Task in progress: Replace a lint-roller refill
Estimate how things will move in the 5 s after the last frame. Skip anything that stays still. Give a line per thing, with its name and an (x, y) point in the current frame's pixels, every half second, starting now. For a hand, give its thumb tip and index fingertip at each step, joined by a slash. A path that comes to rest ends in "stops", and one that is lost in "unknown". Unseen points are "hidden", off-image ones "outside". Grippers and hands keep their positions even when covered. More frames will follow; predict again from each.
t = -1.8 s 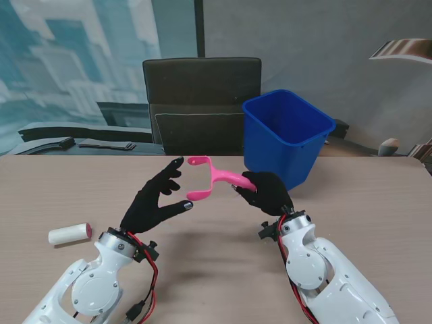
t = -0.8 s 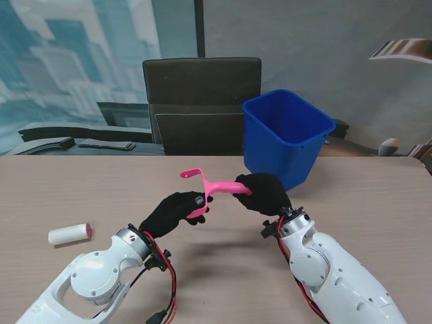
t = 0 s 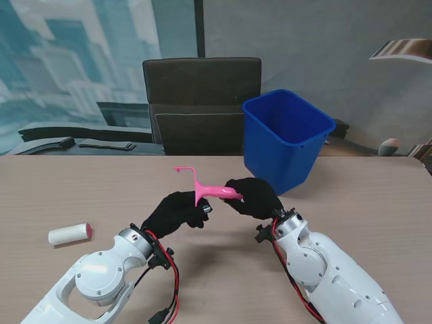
pink lint-roller handle: (206, 192) (207, 196) (207, 200) (209, 206) (211, 207) (213, 206) (215, 204) (216, 204) (227, 202) (238, 201) (239, 202)
left hand: (211, 209)/(207, 205) (211, 214)/(207, 208) (217, 214)/(210, 211) (215, 217)/(209, 210) (213, 218)/(209, 209) (215, 218)/(210, 208) (216, 219)/(210, 209) (218, 221)/(210, 210) (210, 220)/(205, 202) (159, 226)/(160, 199) (97, 242)/(101, 212)
right hand: (223, 199)/(226, 184) (220, 218)/(216, 190) (211, 213)/(207, 192) (219, 207)/(218, 185) (210, 208)/(209, 188) (199, 206)/(198, 191) (195, 202)/(198, 192) (194, 201)/(202, 193) (207, 197)/(218, 189) (219, 194)/(230, 188) (219, 196)/(231, 190)

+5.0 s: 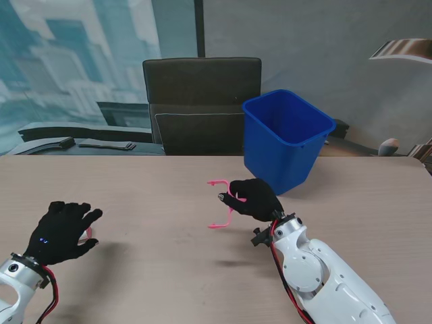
pink lint-roller handle: (239, 202) (236, 205) (236, 205) (236, 205) (236, 205) (236, 205) (240, 206) (247, 199) (245, 202) stops
white refill roll with pink ends: (70, 234) (70, 234) (70, 234) (70, 234) (71, 234) (82, 235) (112, 229) (158, 213) (182, 195) (195, 188) (205, 192)
left hand: (97, 242)/(101, 212) (74, 254)/(74, 225) (72, 249)/(70, 220) (72, 247)/(69, 219) (77, 244)/(71, 222) (89, 244)/(83, 222) (120, 240)/(111, 217) (166, 222)/(154, 201) (189, 203)/(176, 185) (202, 194)/(189, 178) (212, 199)/(197, 182)
right hand: (219, 196)/(231, 190) (216, 198)/(228, 192) (215, 198)/(228, 192) (215, 198)/(227, 192) (215, 198)/(227, 192) (217, 199)/(228, 192) (219, 203)/(231, 194) (226, 198)/(239, 190) (225, 201)/(237, 193) stops

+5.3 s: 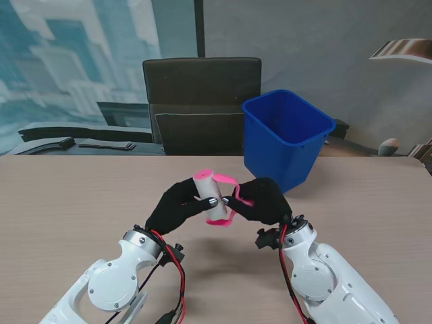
white refill roll with pink ends: (211, 195) (211, 197) (211, 198) (211, 199) (211, 201) (212, 202) (212, 203) (214, 209) (216, 209) (217, 210) (219, 210)
left hand: (217, 202)/(202, 184) (217, 204)/(202, 185) (217, 204)/(203, 186) (216, 204)/(203, 187) (217, 206)/(203, 189) (217, 208)/(203, 190) (216, 207)/(204, 190) (218, 210)/(206, 194) (222, 213)/(209, 193) (223, 216)/(210, 195) (225, 217)/(213, 194)
right hand: (223, 200)/(235, 192) (224, 201)/(236, 193) (224, 201)/(237, 193) (224, 201)/(237, 193) (226, 199)/(238, 192) (227, 197)/(238, 192) (227, 198)/(238, 192) (227, 196)/(238, 193) (230, 188)/(237, 199) (229, 186)/(236, 199) (229, 184)/(235, 199)

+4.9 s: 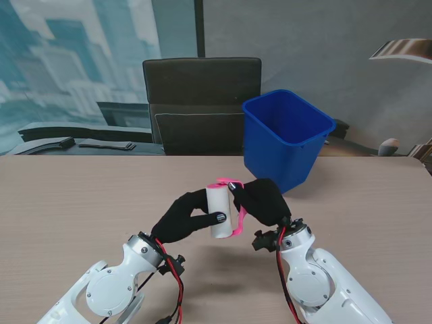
pink lint-roller handle: (248, 206) (248, 206) (243, 208) (238, 209) (234, 211) (232, 212) (228, 210) (226, 207) (231, 215) (227, 203) (232, 205)
white refill roll with pink ends: (219, 211) (219, 210) (215, 210) (212, 209) (209, 208) (209, 209) (208, 209) (209, 210) (210, 209) (209, 204) (214, 205)
left hand: (225, 217)/(213, 194) (225, 217)/(213, 194) (222, 219)/(210, 194) (219, 222)/(208, 193) (215, 225)/(207, 192) (215, 225)/(206, 192) (215, 226)/(207, 192) (215, 227)/(207, 193) (215, 225)/(207, 192) (216, 220)/(207, 188) (219, 218)/(210, 186)
right hand: (229, 184)/(236, 198) (229, 184)/(234, 199) (229, 185)/(232, 195) (235, 186)/(236, 188) (240, 186)/(241, 181) (230, 196)/(229, 187) (230, 194)/(227, 187) (226, 195)/(223, 190) (234, 205)/(232, 187) (230, 229)/(229, 188) (228, 215)/(220, 180)

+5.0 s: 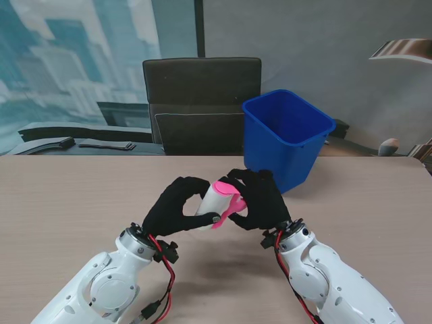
pink lint-roller handle: (232, 205) (235, 204) (239, 201) (265, 205) (282, 229) (286, 236) (303, 237) (333, 238) (322, 240) (293, 242) (282, 242)
white refill roll with pink ends: (214, 205) (214, 203) (215, 199) (240, 209) (263, 235) (271, 242) (290, 243) (319, 242) (308, 245) (280, 248) (270, 247)
left hand: (219, 218)/(210, 186) (221, 215)/(210, 184) (220, 211)/(210, 184) (199, 214)/(202, 188) (189, 214)/(192, 190) (188, 214)/(191, 190) (185, 213)/(186, 190) (180, 213)/(181, 190) stops
right hand: (228, 215)/(220, 180) (234, 213)/(230, 185) (238, 209)/(234, 187) (268, 211)/(262, 189) (286, 231)/(278, 214) (292, 237)/(284, 222) (311, 238)/(303, 224) (343, 241)/(334, 227) (332, 242)/(323, 228) (302, 242)/(292, 228) (291, 241)/(281, 227)

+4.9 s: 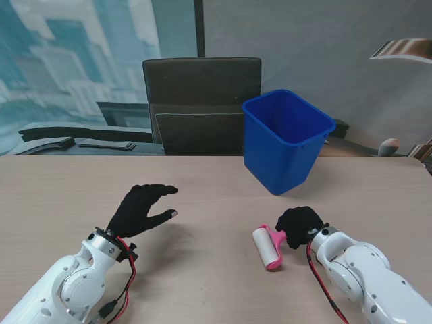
pink lint-roller handle: (277, 242) (313, 237) (340, 237) (314, 237) (280, 240) (298, 237) (340, 238) (315, 238) (288, 236) (311, 216) (319, 217)
white refill roll with pink ends: (266, 248) (301, 242) (326, 241) (301, 241) (266, 245) (285, 242) (325, 242) (300, 241) (274, 241) (295, 218) (304, 216)
right hand: (287, 241)/(277, 227) (324, 238)/(316, 223) (350, 240)/(344, 224) (325, 239)/(317, 224) (290, 241)/(280, 228) (309, 240)/(301, 225) (350, 242)/(344, 226) (325, 241)/(318, 227) (298, 239)/(289, 226) (317, 222)/(312, 206) (325, 225)/(321, 207)

